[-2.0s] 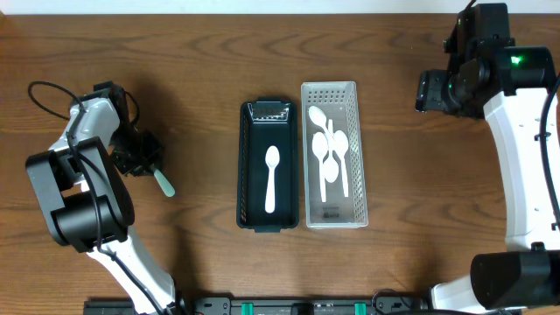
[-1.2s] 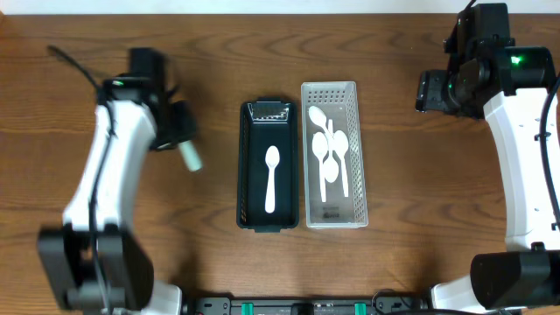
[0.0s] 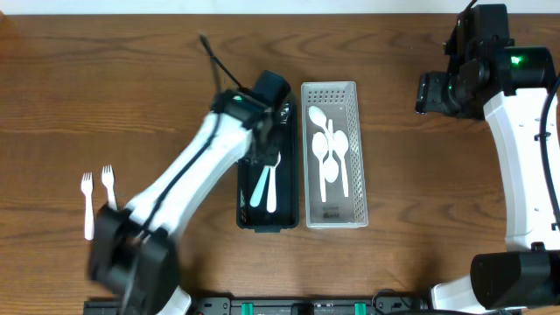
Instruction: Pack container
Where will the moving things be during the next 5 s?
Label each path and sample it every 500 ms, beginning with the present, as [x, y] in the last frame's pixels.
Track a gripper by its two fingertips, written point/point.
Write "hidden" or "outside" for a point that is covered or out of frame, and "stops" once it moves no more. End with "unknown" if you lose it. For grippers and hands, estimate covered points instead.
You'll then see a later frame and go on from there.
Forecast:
robot's left gripper: [244, 150]/[266, 154] [83, 144]/[124, 130] [87, 166]/[119, 152] [91, 175]/[120, 162] [95, 179]/[123, 165] [98, 181]/[125, 168] [105, 178]/[119, 171] [106, 177]/[118, 172] [105, 182]/[118, 176] [105, 181]/[116, 177] [106, 181]/[114, 178]

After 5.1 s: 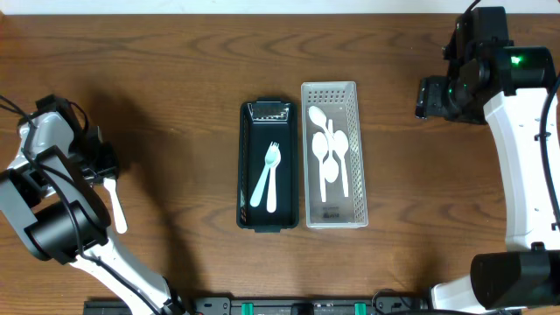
white plastic fork: [115, 200] [144, 183] [242, 159] [267, 173] [266, 178] [266, 183] stops
robot's left gripper: [106, 180]/[114, 178] [136, 156]/[145, 155] [254, 125]/[263, 126] [268, 145]/[280, 147] [191, 108]/[225, 110] [26, 162]/[66, 143] [55, 187]/[90, 175] [70, 190]/[103, 185] [70, 186]/[101, 181] [79, 186]/[102, 183] [86, 185]/[100, 182]

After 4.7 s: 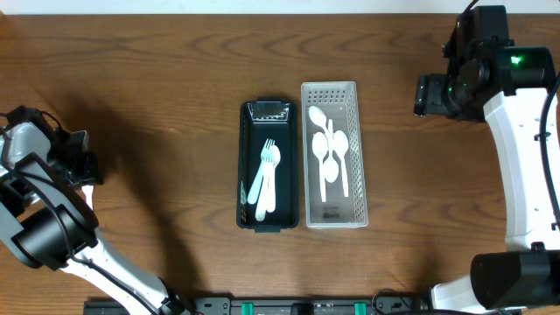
white plastic fork: [89, 206] [92, 206] [96, 206] [131, 166] [189, 151] [250, 170] [259, 175] [254, 178] stops
robot's left gripper: [84, 185]/[101, 182] [87, 184]/[98, 182] [88, 184]/[97, 182] [108, 141]/[117, 140] [223, 113]/[233, 113] [260, 144]/[268, 145] [254, 147]/[277, 151] [170, 94]/[218, 93] [120, 111]/[169, 103] [123, 171]/[175, 162] [128, 217]/[178, 208]
robot's right gripper: [419, 103]/[459, 108] [419, 103]/[459, 108] [419, 103]/[459, 108] [419, 96]/[459, 101] [419, 93]/[459, 98] [419, 95]/[459, 100] [418, 93]/[459, 98] [379, 39]/[429, 34] [378, 57]/[427, 50] [404, 131]/[456, 132] [406, 195]/[453, 201]

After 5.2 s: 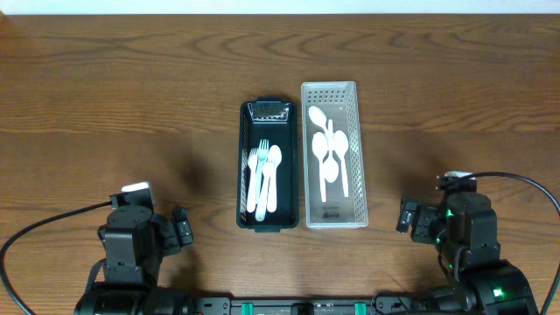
robot's left gripper: [128, 217]/[178, 208] [128, 217]/[178, 208] [129, 217]/[178, 208] [129, 217]/[178, 209] [129, 217]/[178, 208] [129, 217]/[178, 208] [117, 227]/[167, 214] [119, 194]/[168, 184] [128, 184]/[176, 175] stops
robot's right gripper: [403, 198]/[450, 204] [402, 202]/[448, 207] [417, 195]/[463, 201] [403, 177]/[451, 174] stops

